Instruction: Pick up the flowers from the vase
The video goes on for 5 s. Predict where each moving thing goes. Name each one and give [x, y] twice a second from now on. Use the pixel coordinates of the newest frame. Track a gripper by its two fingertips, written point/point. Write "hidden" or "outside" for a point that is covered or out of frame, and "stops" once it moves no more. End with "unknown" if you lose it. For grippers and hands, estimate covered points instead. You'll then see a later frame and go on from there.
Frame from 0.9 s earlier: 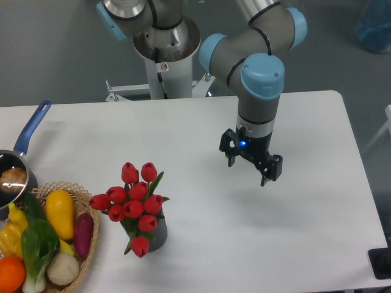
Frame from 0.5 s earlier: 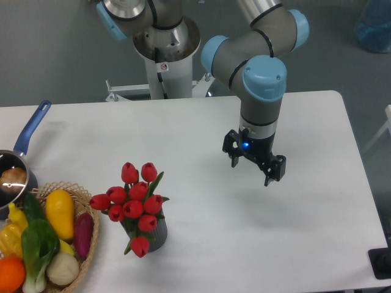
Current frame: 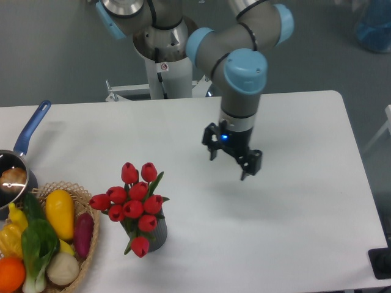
red tulip bouquet: [135, 208] [135, 208] [135, 208] [132, 209] [128, 210] [131, 203] [135, 186] [139, 170] [147, 151] [192, 145] [253, 159]
gripper: [243, 176]/[215, 158] [201, 188]/[175, 166] [171, 197]/[146, 170] [153, 206]/[129, 176] [139, 203]/[132, 193] [142, 197]/[142, 197] [139, 189]/[139, 189] [136, 167]/[136, 167] [153, 137]/[153, 137] [186, 132]/[186, 132] [259, 146]/[259, 146]

